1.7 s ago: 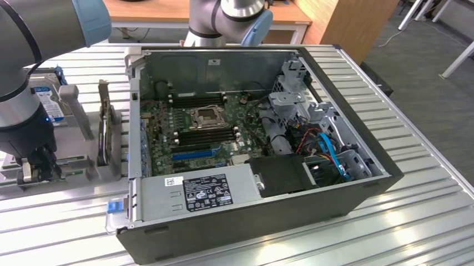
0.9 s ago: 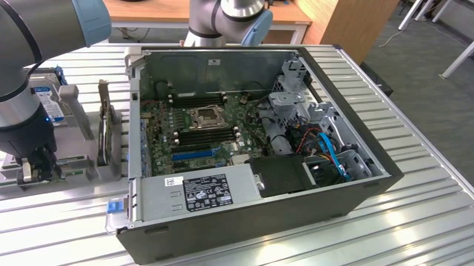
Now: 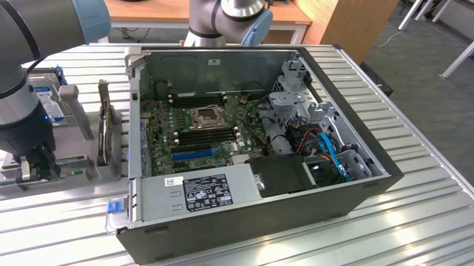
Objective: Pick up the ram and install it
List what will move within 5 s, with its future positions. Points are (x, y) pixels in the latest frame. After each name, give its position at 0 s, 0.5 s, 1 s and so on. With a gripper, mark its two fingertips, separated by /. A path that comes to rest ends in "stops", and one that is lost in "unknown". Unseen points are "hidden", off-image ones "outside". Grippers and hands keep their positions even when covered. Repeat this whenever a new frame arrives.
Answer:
green RAM stick: (41, 179) (40, 176) (38, 174) (35, 171) (33, 168) (30, 164) (27, 160) (24, 156) (19, 151) (16, 147) (13, 143)
black robot gripper: (45, 177)/(46, 174) (44, 175)/(45, 173) (43, 173)/(44, 170) (42, 170)/(43, 167) (41, 166)/(42, 163) (38, 163)/(39, 160) (35, 159)/(36, 156) (32, 155)/(33, 152) (29, 150)/(30, 147) (25, 146)/(26, 143) (21, 141)/(22, 138)

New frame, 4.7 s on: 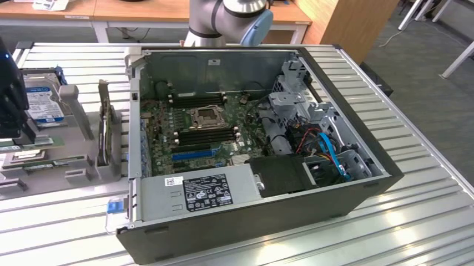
green RAM stick: (15, 146) (12, 141) (8, 136) (6, 129) (4, 123) (4, 117) (3, 111) (2, 108) (2, 104) stops
black robot gripper: (24, 144)/(24, 141) (20, 139)/(21, 137) (16, 134)/(16, 131) (11, 128)/(12, 125) (7, 121)/(7, 118) (4, 115)/(5, 112) (2, 112)/(3, 109) outside outside outside outside

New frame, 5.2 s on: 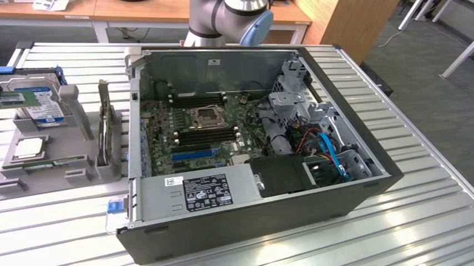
green RAM stick: (1, 100) (1, 100) (3, 100) (4, 99) (12, 99) (20, 98) (29, 98) (38, 98) (47, 98) (56, 98) (68, 97)
black robot gripper: outside (1, 98)/(1, 95) (5, 98)/(6, 95) (12, 98)/(13, 95) (20, 97)/(21, 94) (30, 97)/(31, 94) (41, 96)/(42, 93) (52, 96)/(53, 93) (63, 96)/(63, 93) (73, 95)/(74, 92) (85, 94)/(86, 91)

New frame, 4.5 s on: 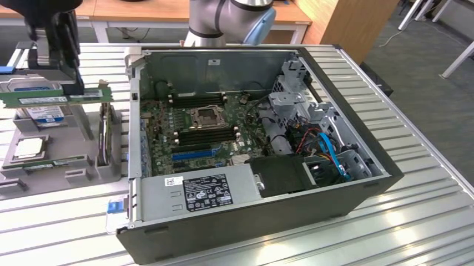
green RAM stick: (56, 98) (68, 97) (80, 96) (92, 95) (103, 95) (115, 94) (126, 94) (138, 93) (149, 92) (161, 92) (171, 91)
black robot gripper: (73, 95)/(74, 92) (85, 94)/(86, 91) (97, 94)/(98, 91) (109, 93)/(110, 90) (120, 93)/(121, 90) (131, 92)/(132, 89) (143, 91)/(144, 88) (155, 91)/(155, 88) (167, 90)/(167, 87) (178, 89)/(178, 86) (189, 88)/(189, 85)

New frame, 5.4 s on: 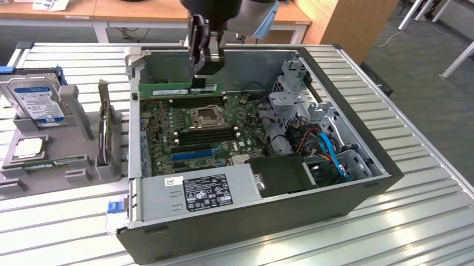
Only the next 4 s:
green RAM stick: (180, 91) (190, 91) (199, 90) (210, 89) (215, 89) stops
black robot gripper: (198, 88)/(198, 85) (208, 88)/(208, 85) (218, 87)/(217, 84) (228, 87)/(227, 84) (232, 86)/(232, 83) stops

